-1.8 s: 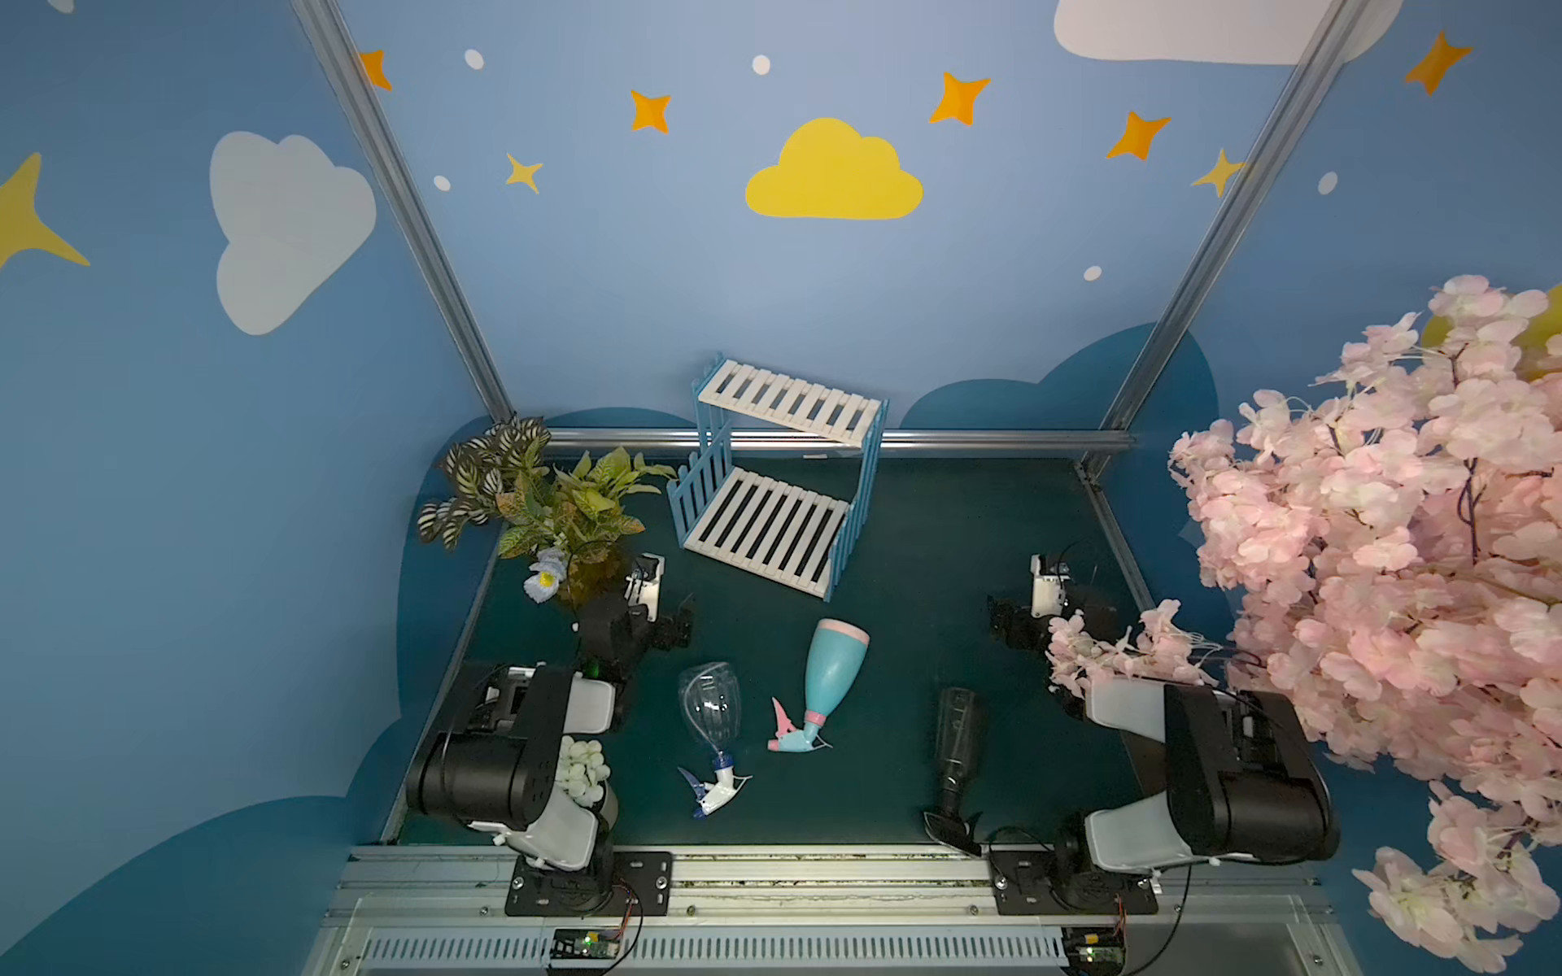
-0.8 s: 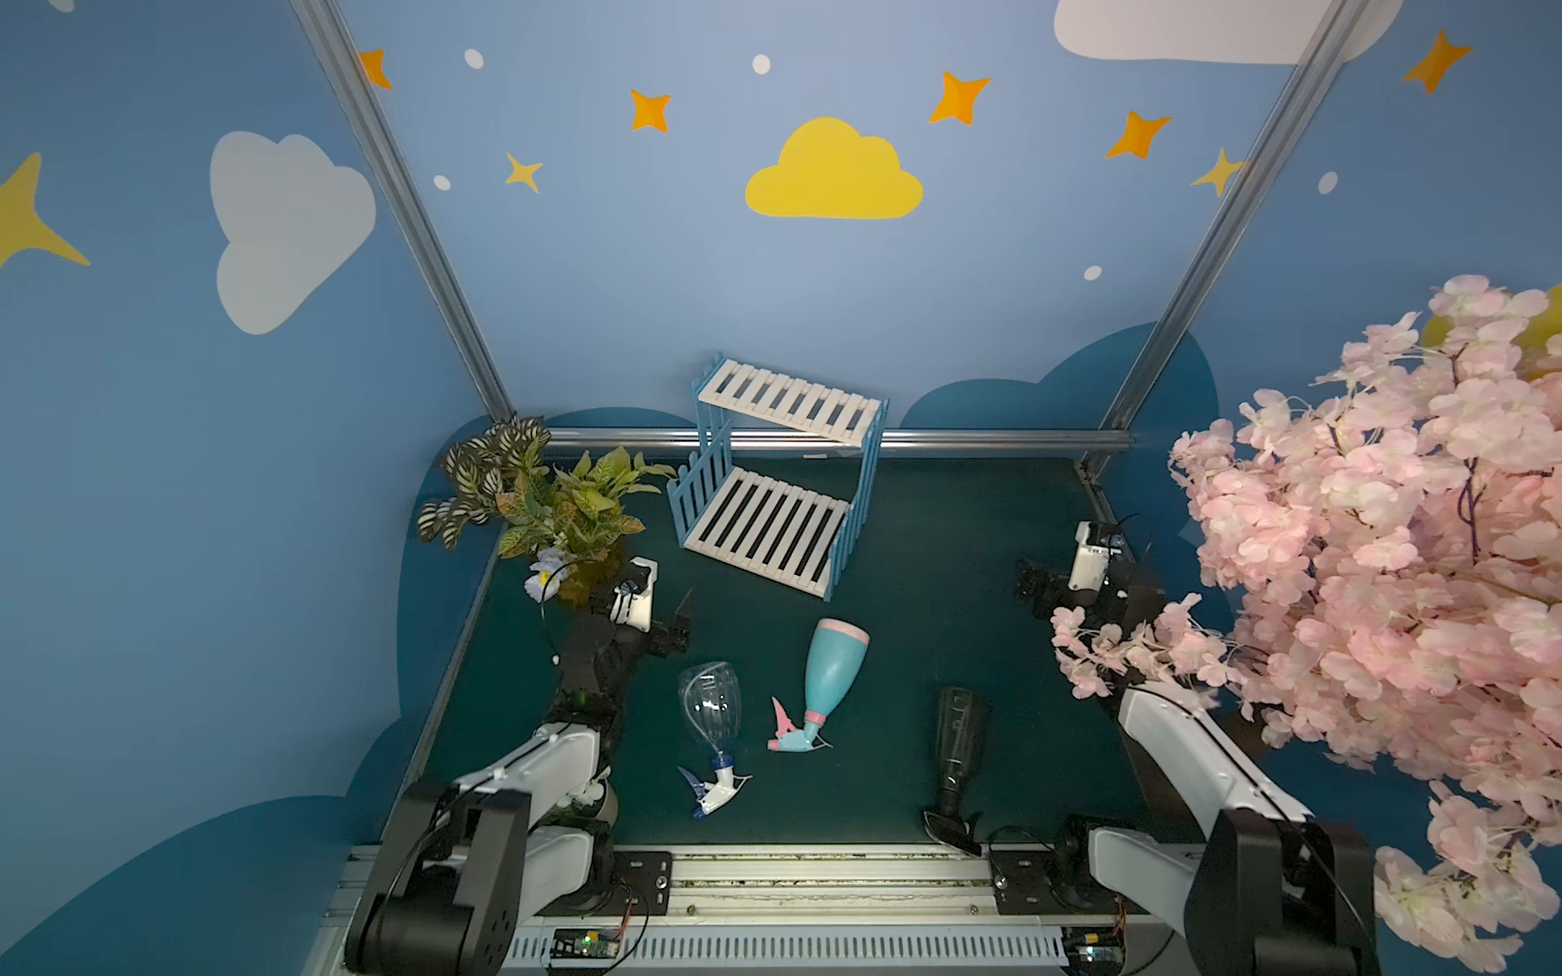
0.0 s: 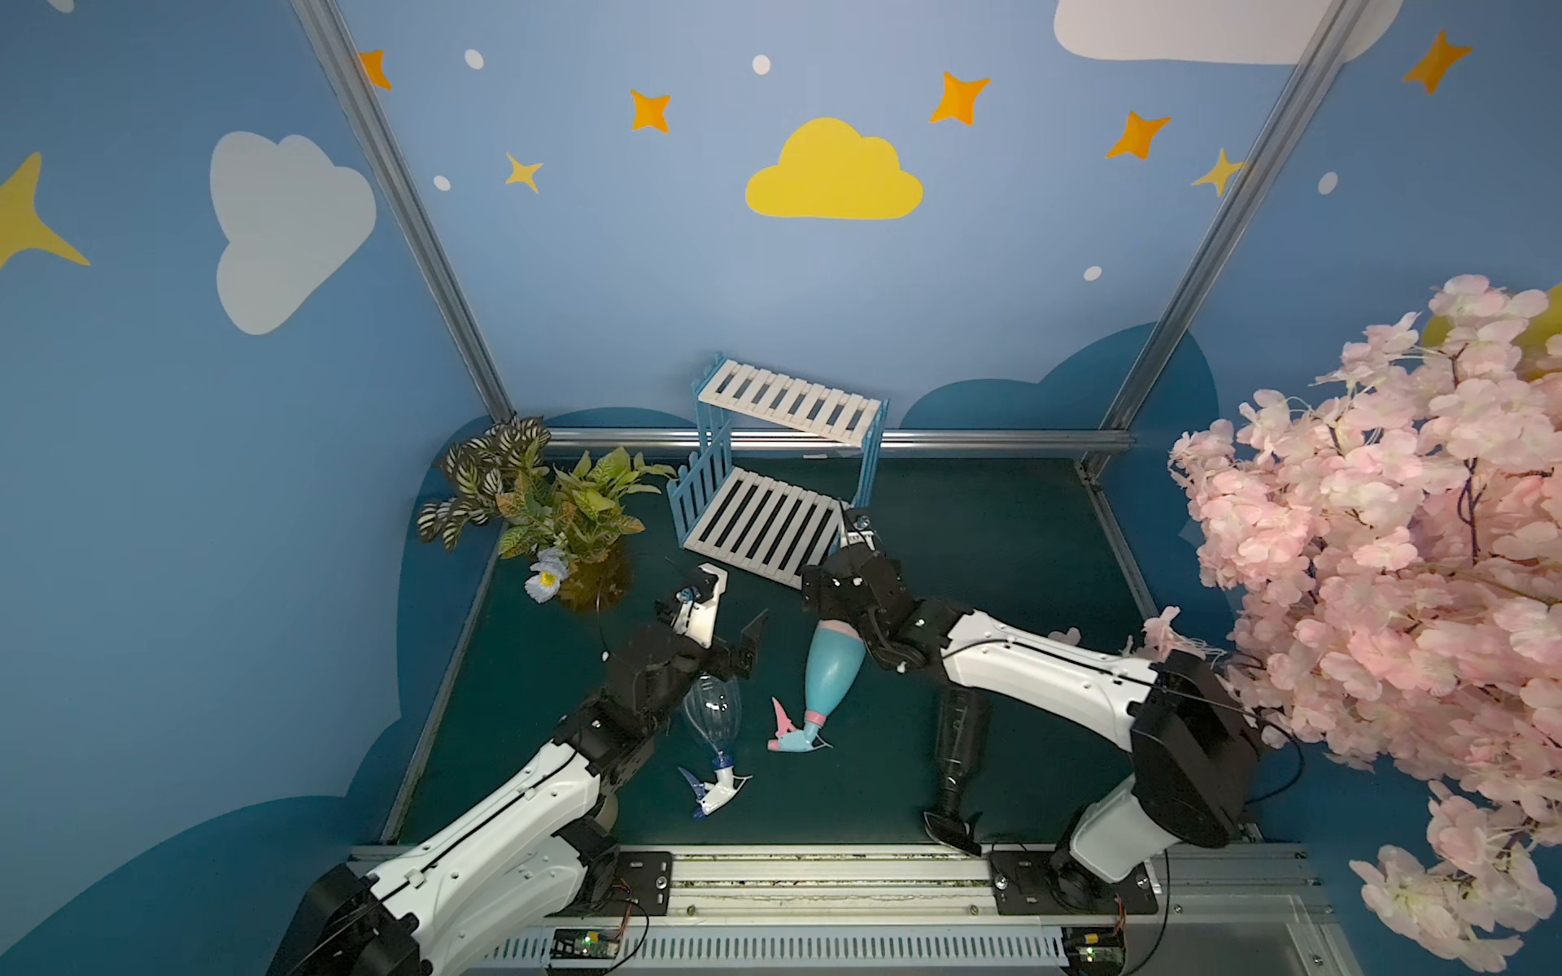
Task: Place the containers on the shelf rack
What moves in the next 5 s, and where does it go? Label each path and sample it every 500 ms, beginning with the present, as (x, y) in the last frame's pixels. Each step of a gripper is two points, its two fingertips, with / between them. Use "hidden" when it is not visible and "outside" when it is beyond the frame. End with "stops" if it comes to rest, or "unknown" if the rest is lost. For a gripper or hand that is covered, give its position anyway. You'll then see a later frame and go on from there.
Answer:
blue and white slatted shelf rack: (779, 481) (781, 481) (793, 501) (803, 517) stops
teal and pink spray bottle: (825, 681) (825, 681) (825, 681) (825, 681) (825, 681) (825, 681) (825, 681) (824, 675) (821, 660) (840, 616) (848, 588)
left gripper: (769, 608)/(749, 656) (757, 610)/(744, 656) (763, 617)/(750, 660) (767, 621)/(752, 663) (770, 628)/(750, 668) (806, 681)/(784, 709) (805, 692)/(783, 724) (778, 679)/(755, 719) (770, 669)/(745, 712) (775, 645)/(750, 685) (799, 583)/(787, 624)
right gripper: (803, 569)/(810, 603) (825, 515)/(818, 544) (863, 534)/(856, 560) (894, 549)/(887, 575) (884, 567)/(878, 602) (841, 657)/(834, 697) (830, 717)/(839, 757) (812, 702)/(819, 732) (809, 682)/(815, 708) (828, 630)/(833, 653) (828, 597)/(830, 617)

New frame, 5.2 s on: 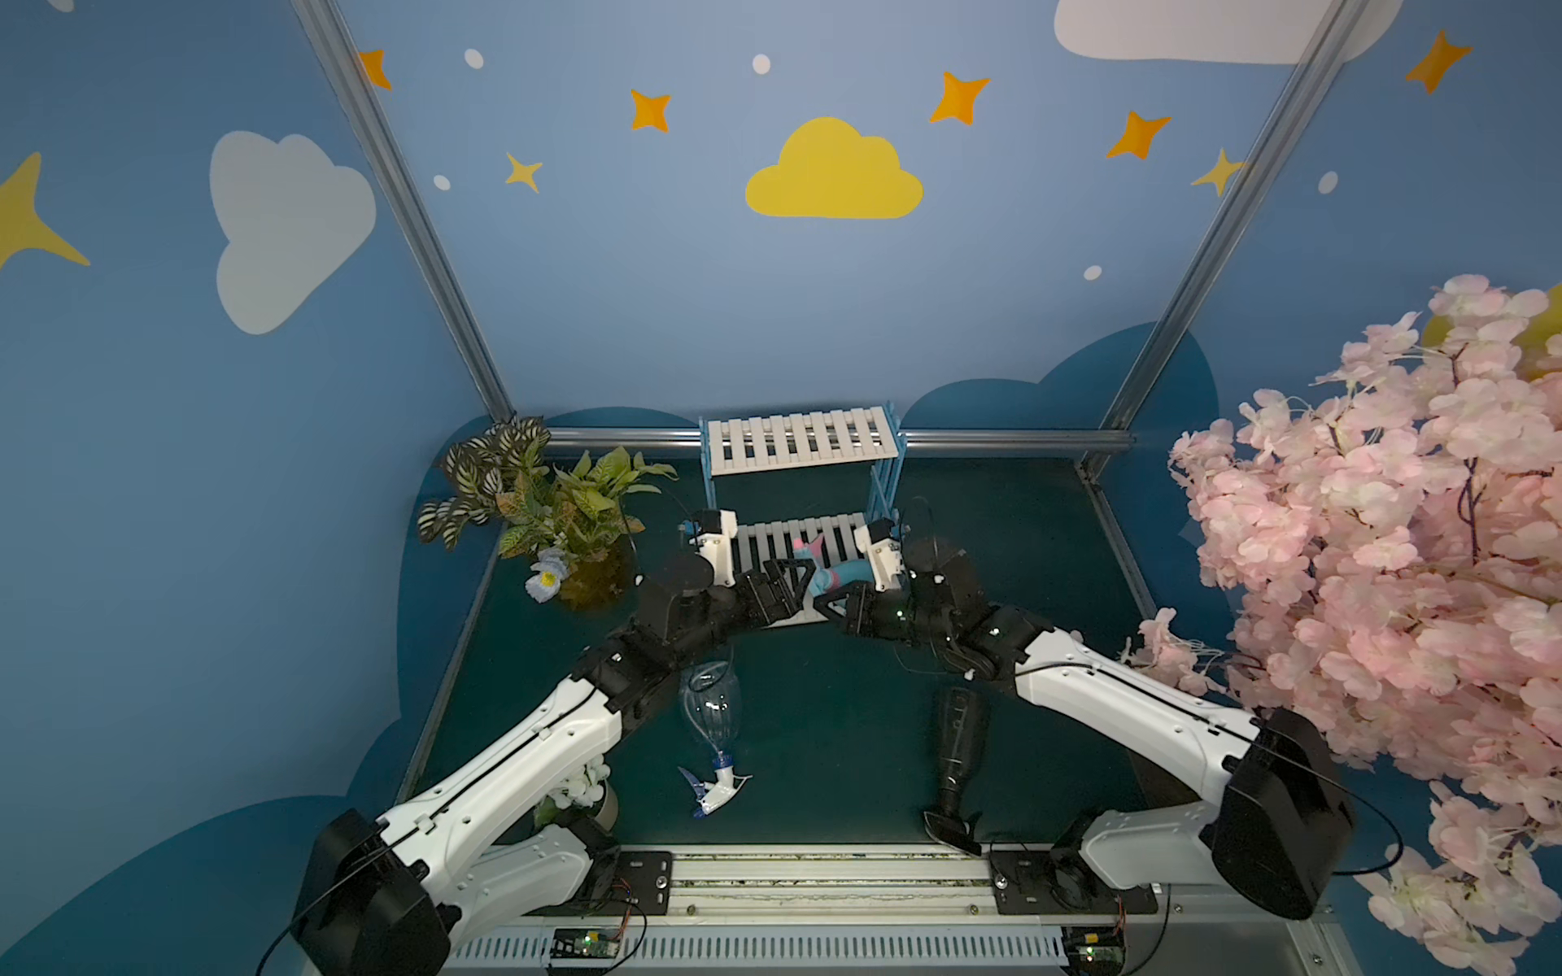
teal and pink spray bottle: (847, 583) (841, 581) (839, 582) (837, 583) (828, 560) (773, 566) (755, 555) (749, 547) stops
left gripper: (808, 561)/(801, 603) (818, 573)/(813, 610) (818, 575)/(814, 606) (818, 578)/(817, 601) (804, 533)/(813, 550) (773, 520)/(792, 526) (755, 508)/(775, 513) (744, 504)/(763, 509) (734, 501)/(761, 506) (726, 500)/(772, 505) (713, 505)/(781, 512)
right gripper: (825, 590)/(825, 610) (819, 595)/(819, 615) (817, 595)/(818, 618) (815, 595)/(818, 624) (842, 589)/(843, 625) (890, 604)/(890, 643) (891, 605)/(891, 644) (893, 609)/(893, 648) (897, 612)/(897, 651) stops

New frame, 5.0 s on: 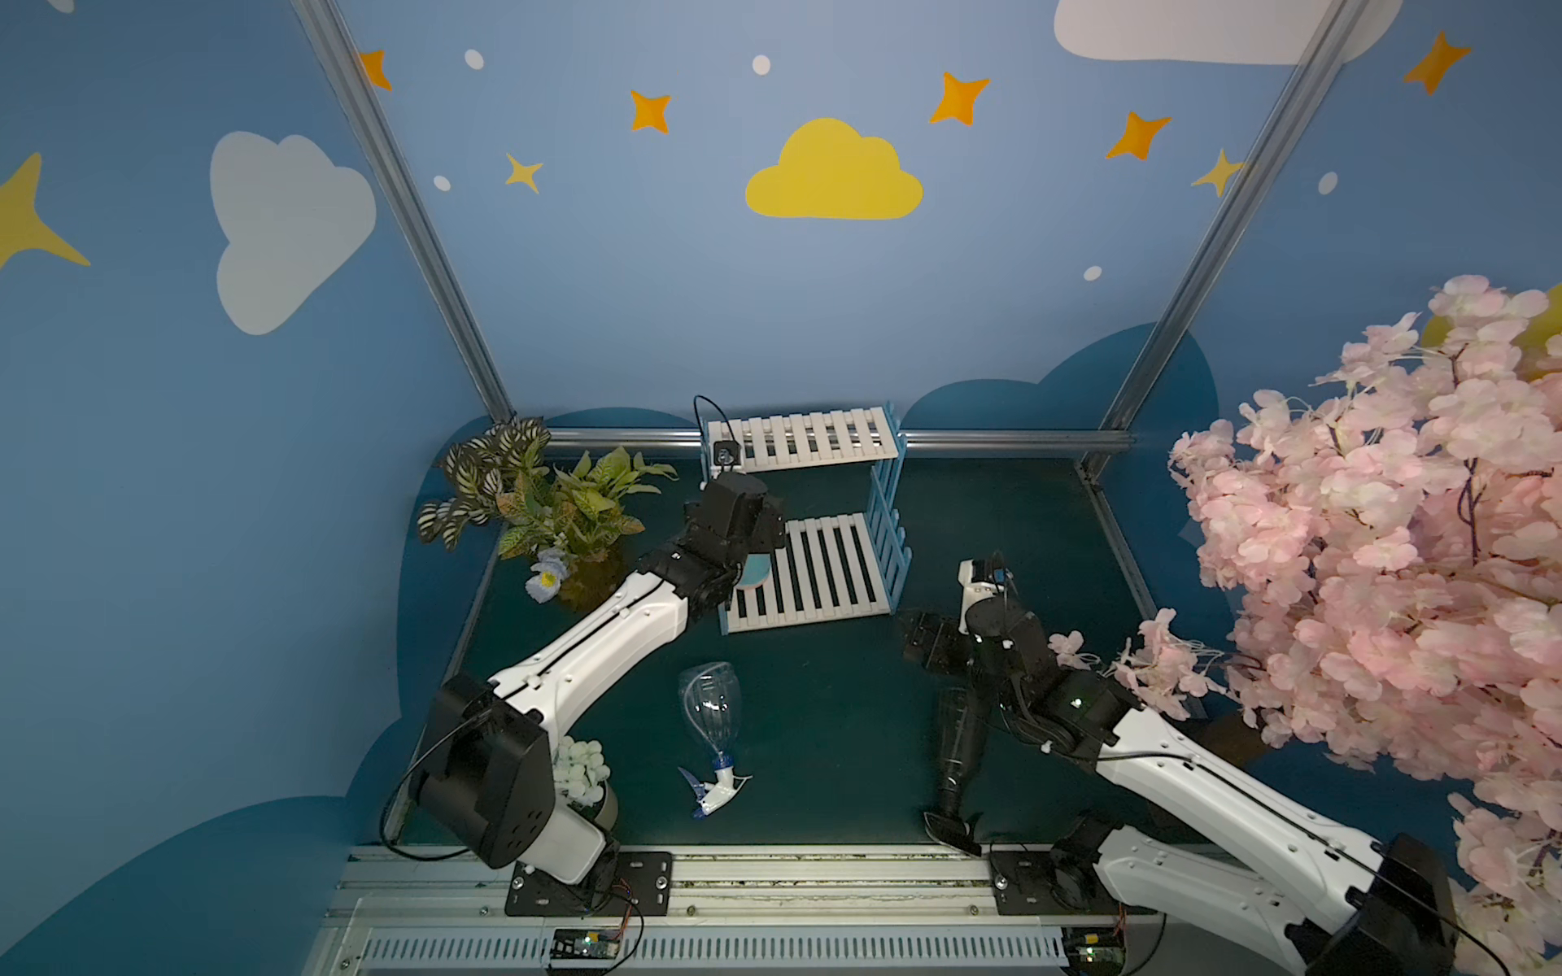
smoky black spray bottle: (957, 759) (957, 759) (957, 759) (957, 759) (949, 755) (927, 738) (894, 719) (878, 717) (873, 714) (850, 689) (820, 665)
left gripper: (713, 505)/(781, 512) (827, 569)/(813, 605) (869, 700)/(842, 725) (879, 693)/(847, 720) (873, 736)/(831, 762) (893, 779)/(853, 824) (906, 782)/(884, 830) (916, 766)/(892, 797) (905, 759)/(886, 777) (884, 704)/(867, 720) (857, 628)/(841, 643)
right gripper: (905, 615)/(905, 654) (925, 627)/(925, 666) (947, 676)/(976, 715) (930, 732)/(974, 754) (926, 734)/(968, 748) (906, 715)/(945, 723) (871, 684)/(911, 692) (851, 678)/(894, 691) (854, 666)/(902, 687) (889, 623)/(922, 660) (917, 600)/(929, 628)

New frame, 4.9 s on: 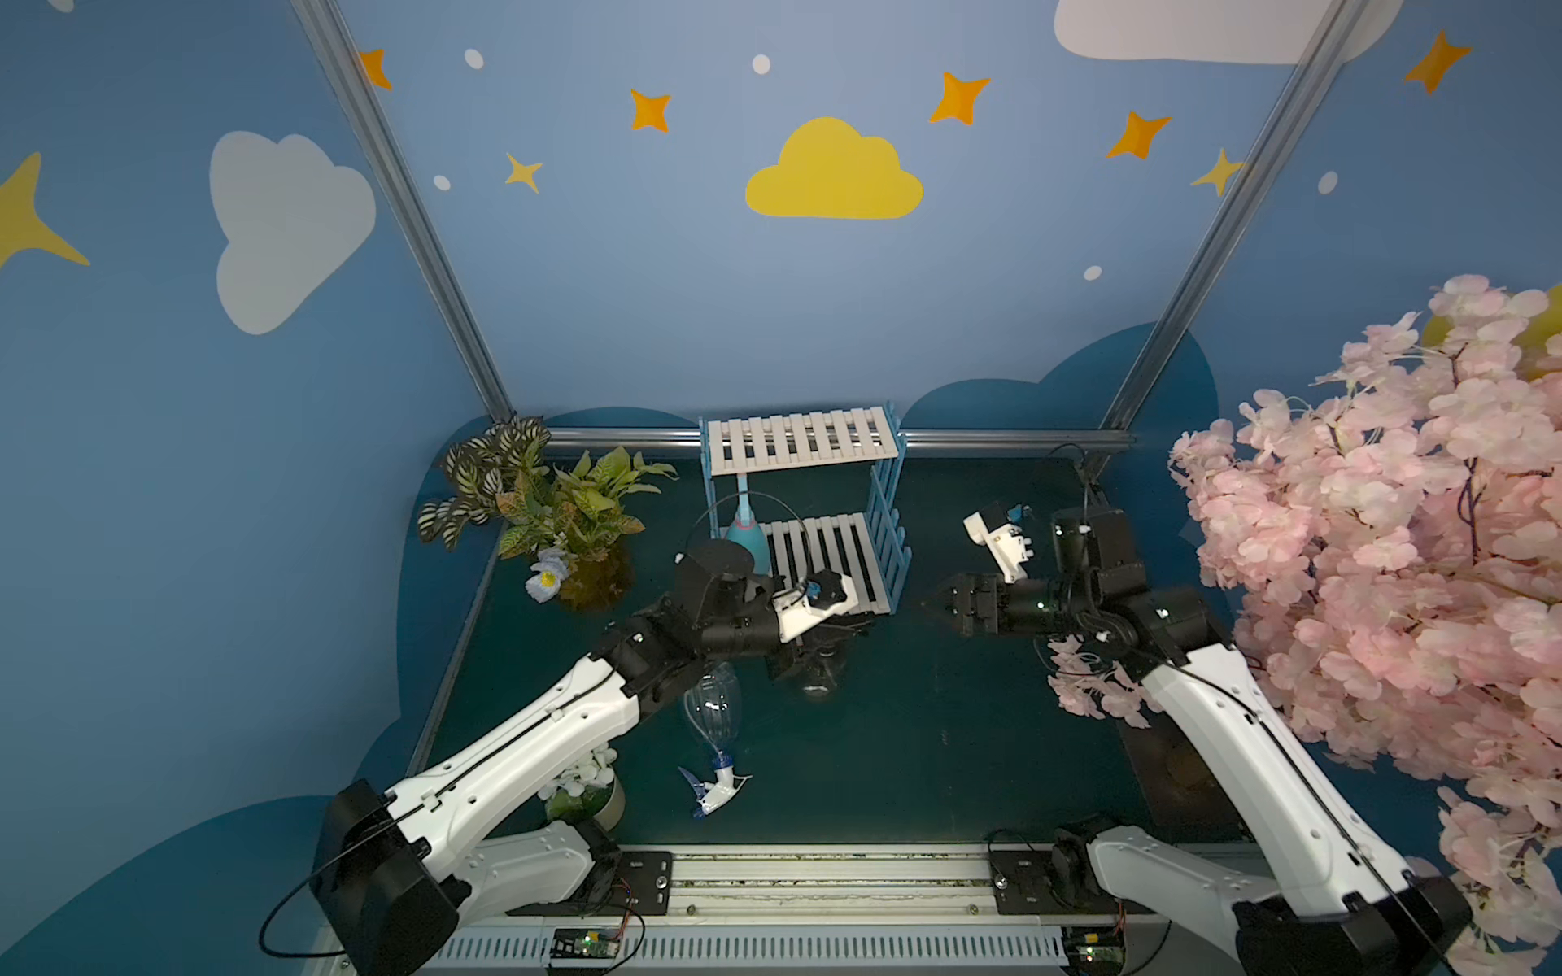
smoky black spray bottle: (820, 659) (822, 699) (820, 676) (816, 603) (826, 563) (823, 550) (813, 543) stops
left gripper: (859, 627)/(842, 642) (847, 636)/(835, 651) (845, 618)/(835, 632) (821, 546)/(835, 557) (830, 514)/(849, 521) (824, 506)/(843, 513) (811, 499)/(830, 506) (802, 498)/(822, 503) (797, 498)/(820, 503) (793, 498)/(825, 503) (783, 493)/(837, 505)
right gripper: (923, 598)/(937, 625) (882, 615)/(878, 646) (861, 611)/(864, 643) (889, 621)/(907, 657) (900, 629)/(921, 669) stops

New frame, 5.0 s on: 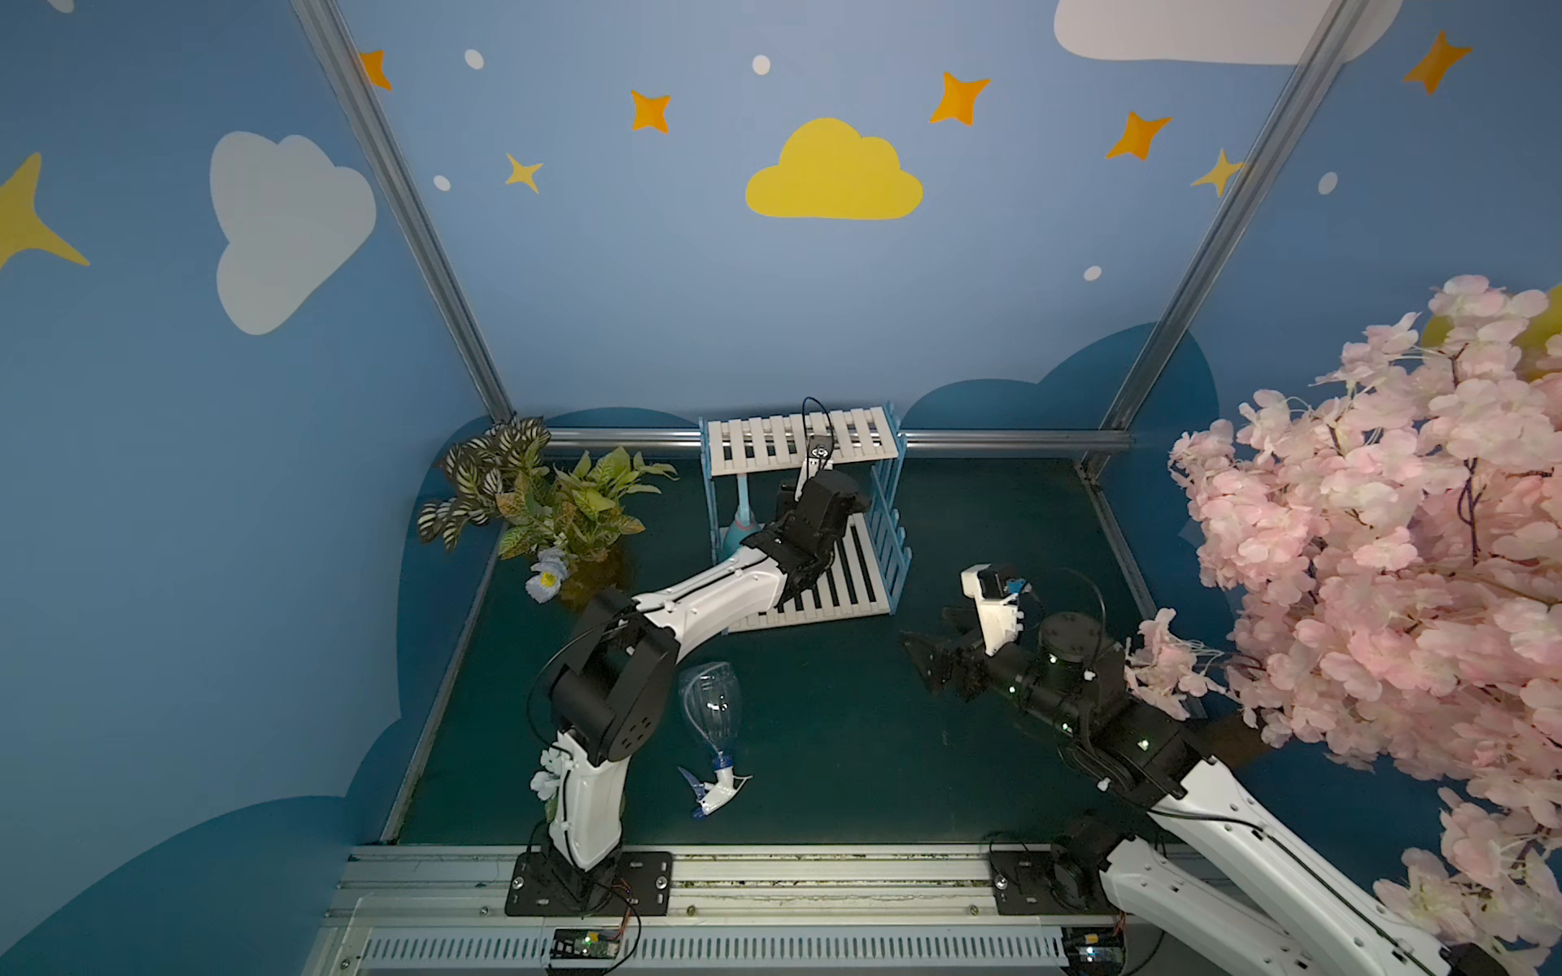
clear spray bottle with white and blue nozzle: (713, 730) (713, 730) (713, 730) (713, 730) (713, 730) (713, 730) (716, 726) (736, 715) (796, 678) (839, 663) (849, 681)
left gripper: (783, 493)/(837, 505) (776, 495)/(840, 510) (758, 530)/(813, 550) (722, 611)/(724, 651) (711, 653)/(711, 690) (714, 651)/(714, 689) (715, 648)/(715, 687) (712, 636)/(711, 675) (737, 616)/(716, 661) (801, 688)/(789, 736) (825, 708)/(796, 764)
right gripper: (901, 634)/(925, 676) (901, 637)/(925, 678) (883, 655)/(910, 695) (793, 732)/(829, 767) (721, 745)/(745, 780) (714, 749)/(735, 776) (711, 754)/(730, 768) (722, 746)/(741, 761) (781, 700)/(797, 719) (833, 674)/(841, 691) (844, 698)/(852, 712)

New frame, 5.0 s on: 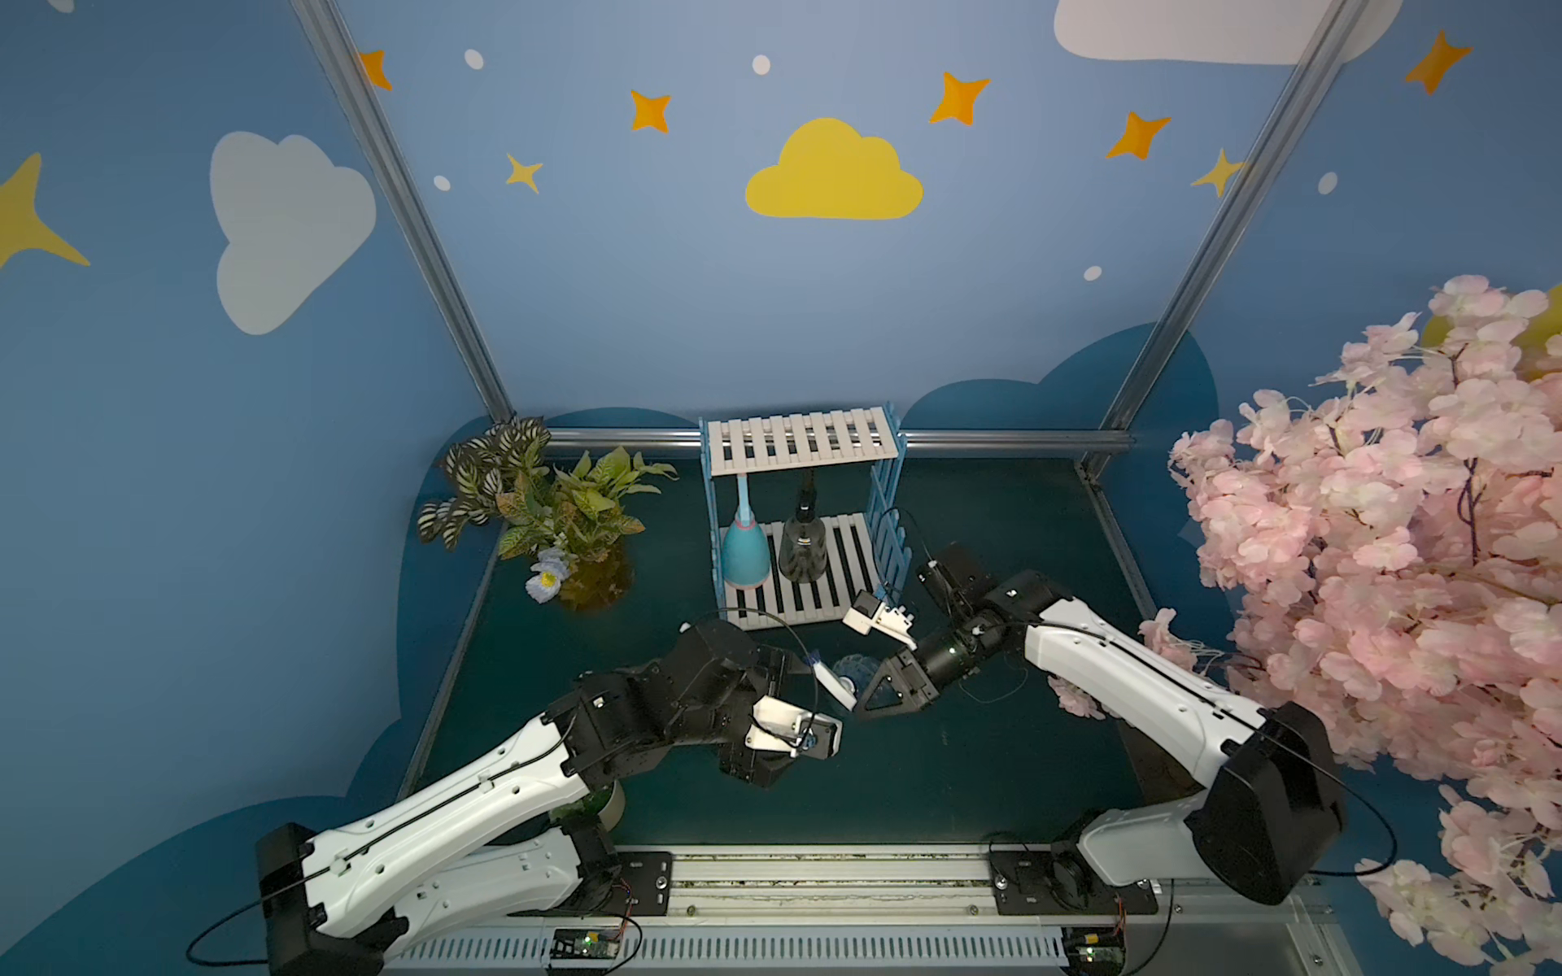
clear spray bottle with white and blue nozzle: (849, 681) (842, 698) (836, 717) (837, 730) (839, 724) (842, 727) (842, 737) (848, 733) (851, 728) (860, 651) (852, 562)
left gripper: (825, 708)/(796, 764) (825, 700)/(796, 761) (838, 715)/(809, 763) (842, 738)/(825, 764) (831, 725)/(819, 745) (830, 705)/(820, 725) (825, 703)/(815, 722) (819, 678)/(802, 726) (816, 662)/(811, 719) (762, 633)/(738, 676) (747, 625)/(720, 666)
right gripper: (844, 698)/(852, 712) (844, 717)/(852, 734) (842, 741)/(852, 758) (844, 734)/(858, 763) (887, 715)/(880, 755) (857, 734)/(898, 773) (832, 722)/(869, 752) (833, 715)/(849, 735) (836, 705)/(849, 724) (857, 625)/(871, 638) (856, 545)/(872, 549)

